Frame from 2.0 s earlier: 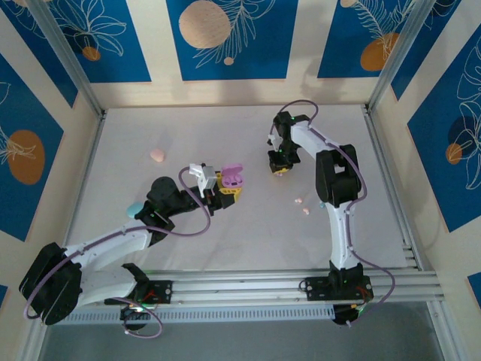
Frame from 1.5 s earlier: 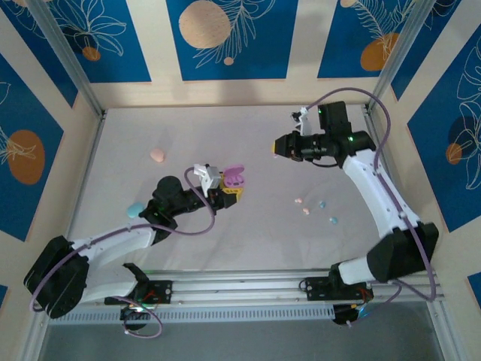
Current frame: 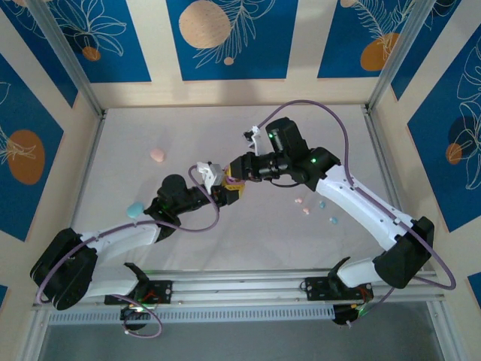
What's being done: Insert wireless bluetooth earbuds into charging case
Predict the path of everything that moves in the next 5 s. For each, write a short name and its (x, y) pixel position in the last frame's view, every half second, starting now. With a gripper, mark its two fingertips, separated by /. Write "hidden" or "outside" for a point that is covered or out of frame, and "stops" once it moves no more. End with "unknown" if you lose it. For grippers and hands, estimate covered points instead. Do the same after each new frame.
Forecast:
purple charging case: (234, 177) (234, 177) (234, 177) (234, 177) (234, 176) (237, 174) (238, 175) (238, 175) (241, 174) stops
robot's right gripper: (231, 166)/(235, 167) (228, 168)/(233, 169) (230, 168)/(236, 169) (231, 167)/(239, 168) (234, 163)/(242, 163) (242, 146)/(252, 147) (240, 160)/(249, 162) (239, 166)/(245, 170) (243, 166)/(247, 170) stops

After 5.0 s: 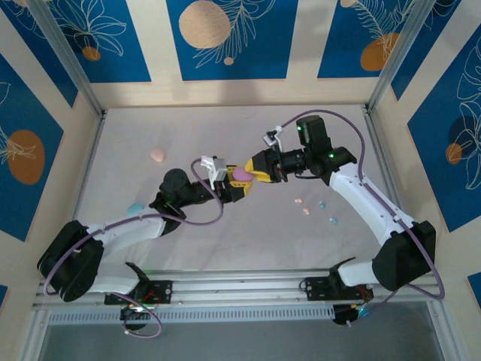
purple charging case: (243, 174) (244, 173) (245, 172) (246, 171) (244, 171) (258, 166) (268, 161) stops
robot's left gripper: (249, 172)/(252, 180) (249, 171)/(253, 180) (251, 170)/(254, 179) (252, 170)/(255, 178) (251, 166)/(256, 177) (242, 164)/(253, 181) (214, 164)/(232, 175) (197, 169)/(217, 175) (188, 168)/(206, 170) (158, 159)/(178, 154) (150, 157)/(167, 148)
robot's right gripper: (245, 166)/(250, 171) (245, 166)/(249, 171) (246, 171)/(250, 177) (247, 169)/(250, 175) (247, 166)/(249, 171) (261, 161)/(263, 165) (274, 165)/(277, 170) (271, 157)/(275, 161) (277, 156)/(286, 163) (282, 138)/(293, 145) (274, 168)/(285, 175)

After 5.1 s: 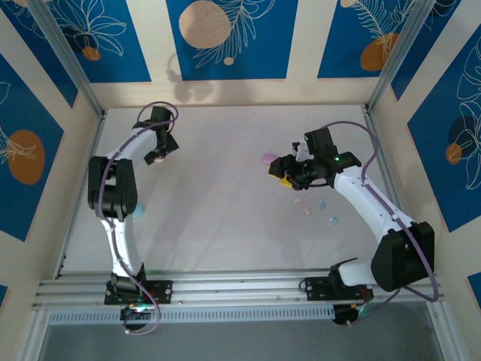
pink charging case: (157, 155) (157, 155) (159, 156) (177, 176) (196, 189) (214, 202) (233, 214) hidden hidden hidden (236, 197)
robot's left gripper: (150, 156)/(167, 146) (150, 155)/(164, 146) (154, 156)/(161, 151) (174, 174)/(181, 170) (210, 201)/(218, 197) (227, 214)/(239, 207) (201, 194)/(219, 183) (153, 195)/(169, 182) (153, 196)/(169, 184) (160, 196)/(177, 186) (181, 190)/(198, 184)
robot's right gripper: (274, 170)/(285, 177) (274, 170)/(285, 178) (275, 172)/(286, 180) (276, 180)/(287, 188) (284, 183)/(295, 191) (285, 186)/(296, 193) (260, 199)/(273, 202) (228, 209)/(243, 206) (232, 216)/(246, 210) (235, 214)/(245, 209) (237, 204)/(245, 198)

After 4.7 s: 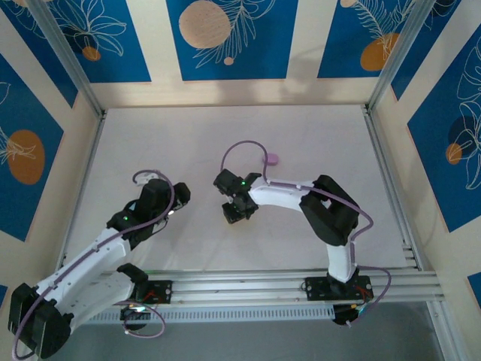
pink charging case: hidden (236, 197) (239, 195) (241, 192) (243, 188) (246, 183) stops
robot's left gripper: (163, 196)/(180, 186) (199, 182)/(215, 179) (230, 182)/(240, 184) (240, 182)/(243, 182) (240, 179)/(242, 178) (242, 176)/(244, 175) (240, 176)/(245, 173) (241, 180)/(246, 192) (245, 178)/(248, 191) stops
robot's right gripper: (235, 212)/(243, 208) (238, 198)/(245, 190) (240, 191)/(246, 182) (243, 191)/(251, 181) (250, 188)/(259, 173) (246, 183)/(253, 170) (249, 179)/(253, 170) (251, 182)/(252, 173) (250, 183)/(250, 174) (250, 184)/(250, 175) (250, 180)/(252, 170)

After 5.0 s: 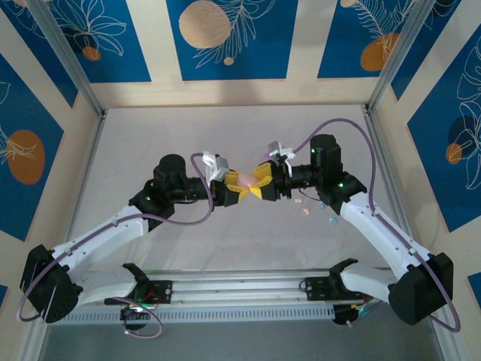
robot's left gripper: (246, 181)/(248, 189) (248, 186)/(250, 194) (249, 187)/(250, 195) (250, 186)/(252, 199) (250, 186)/(254, 204) (250, 185)/(254, 201) (252, 188)/(254, 197) (252, 187)/(254, 196) (248, 182)/(252, 190) stops
robot's right gripper: (250, 180)/(252, 170) (252, 168)/(257, 159) (253, 172)/(255, 166) (252, 172)/(252, 170) (249, 175)/(249, 172) (250, 171)/(251, 168) (250, 170)/(251, 168) (250, 172)/(255, 161) (297, 144)/(308, 143) (310, 180)/(316, 186) (302, 198)/(311, 204)

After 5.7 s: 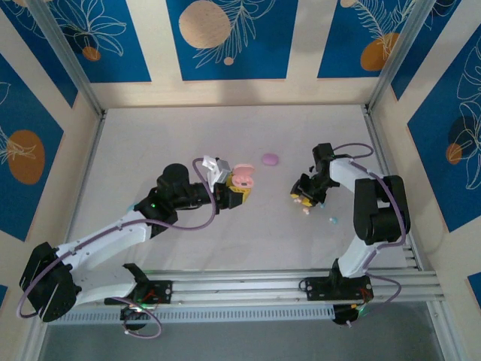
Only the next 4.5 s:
pink earbud: (298, 200) (296, 199) (295, 199) (295, 199) (295, 199) (295, 199) (295, 199) (295, 199) (286, 193) (266, 178)
robot's right gripper: (299, 196)/(308, 201) (296, 193)/(304, 197) (296, 193)/(305, 196) (297, 192)/(306, 195) (297, 192)/(306, 195) (298, 190)/(306, 191) (298, 191)/(304, 193) (297, 193)/(303, 194) (298, 194)/(302, 194) (269, 172)/(271, 174)

